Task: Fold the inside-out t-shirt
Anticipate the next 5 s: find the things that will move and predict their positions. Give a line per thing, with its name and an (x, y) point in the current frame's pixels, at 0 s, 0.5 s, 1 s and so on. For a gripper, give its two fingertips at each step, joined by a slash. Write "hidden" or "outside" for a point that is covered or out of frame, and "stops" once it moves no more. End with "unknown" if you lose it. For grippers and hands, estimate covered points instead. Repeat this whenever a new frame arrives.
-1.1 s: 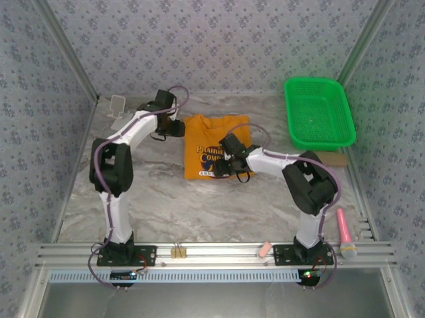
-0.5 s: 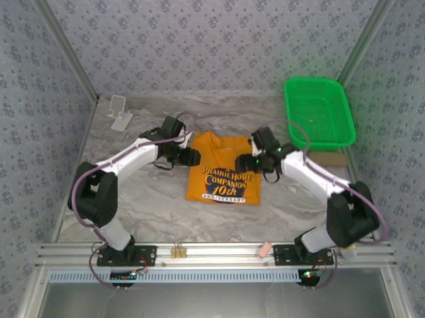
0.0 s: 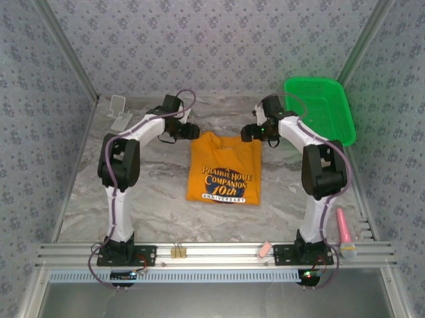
orange t-shirt: (224, 170) (224, 170) (224, 167) (219, 129) (213, 160) (214, 174) (220, 174) (225, 174) (231, 191) (230, 182) (230, 182)
robot's left gripper: (189, 136)/(198, 136) (199, 141)/(208, 141) (205, 138)/(205, 138) (191, 106)/(191, 106) (194, 163)/(201, 174) (197, 183)/(204, 208) (197, 198)/(196, 215) (200, 197)/(200, 197) (208, 192)/(208, 192) (202, 173)/(204, 173) (189, 155)/(196, 154)
robot's right gripper: (245, 138)/(262, 137) (244, 143)/(258, 142) (248, 144)/(248, 144) (242, 102)/(242, 102) (243, 173)/(246, 165) (247, 196)/(247, 178) (248, 195)/(246, 181) (252, 196)/(252, 196) (261, 197)/(261, 196) (252, 174)/(255, 169) (258, 145)/(269, 141)

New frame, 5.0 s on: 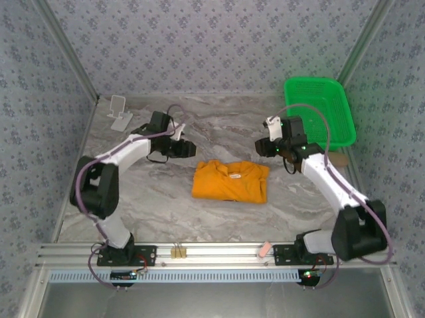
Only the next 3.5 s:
robot's left gripper: (190, 154)/(197, 154) (208, 176)/(213, 178) (205, 171)/(211, 173) (176, 139)/(198, 146) (130, 163)/(153, 166) (131, 152)/(153, 155) (126, 152)/(147, 153) (125, 153)/(147, 153)
robot's right gripper: (258, 144)/(268, 141) (248, 177)/(259, 175) (258, 170)/(259, 170) (265, 145)/(289, 143) (285, 170)/(308, 171) (281, 155)/(304, 155) stops

